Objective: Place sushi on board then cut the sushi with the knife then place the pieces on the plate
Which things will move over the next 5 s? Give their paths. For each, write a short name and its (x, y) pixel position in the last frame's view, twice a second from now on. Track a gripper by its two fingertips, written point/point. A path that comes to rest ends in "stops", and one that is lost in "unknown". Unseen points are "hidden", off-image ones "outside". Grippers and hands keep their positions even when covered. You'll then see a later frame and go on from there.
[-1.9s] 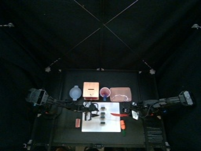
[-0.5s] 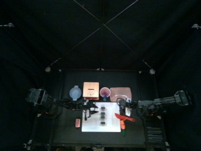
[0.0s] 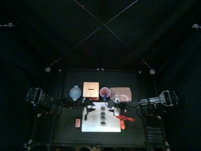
dark sushi roll piece: (103, 108) (103, 108) (107, 104) (111, 99) (115, 95) stops
robot's right gripper: (110, 111)/(111, 105) (104, 111)/(105, 105) (104, 110)/(105, 105) (108, 107)/(109, 103) (115, 97)/(117, 94) (116, 96)/(119, 92) (115, 99)/(117, 94) (108, 113)/(109, 107) (104, 116)/(105, 110) (104, 117)/(105, 111) (106, 115)/(106, 111)

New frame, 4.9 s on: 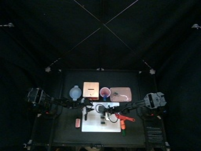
dark sushi roll piece: (103, 113) hidden hidden (121, 96) (121, 96) (121, 96) (121, 96) (121, 96) (121, 96) (120, 97) (119, 98)
dark sushi roll piece: (103, 118) (103, 118) (103, 118) (103, 118) (103, 118) (103, 118) (105, 115) (114, 104) (123, 96) (125, 96) (126, 97)
robot's right gripper: (105, 116)/(105, 112) (115, 105)/(116, 101) (121, 98)/(124, 94) (117, 100)/(120, 95) (106, 117)/(107, 111) (104, 121)/(105, 114) (104, 121)/(105, 116) (111, 111)/(112, 107) (125, 98)/(127, 95) (126, 99)/(129, 95) (123, 98)/(126, 94)

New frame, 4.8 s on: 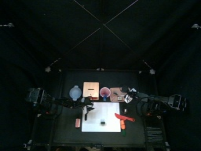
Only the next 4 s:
dark sushi roll piece: (103, 123) (103, 123) (103, 123) (103, 123) (103, 121) (108, 110) (117, 94) hidden hidden
robot's right gripper: (126, 99)/(129, 95) (114, 107)/(116, 102) (109, 124)/(109, 118) (105, 127)/(105, 119) (103, 126)/(104, 121) (109, 113)/(110, 109) (118, 96)/(120, 93) (122, 94)/(124, 91) (121, 94)/(125, 89)

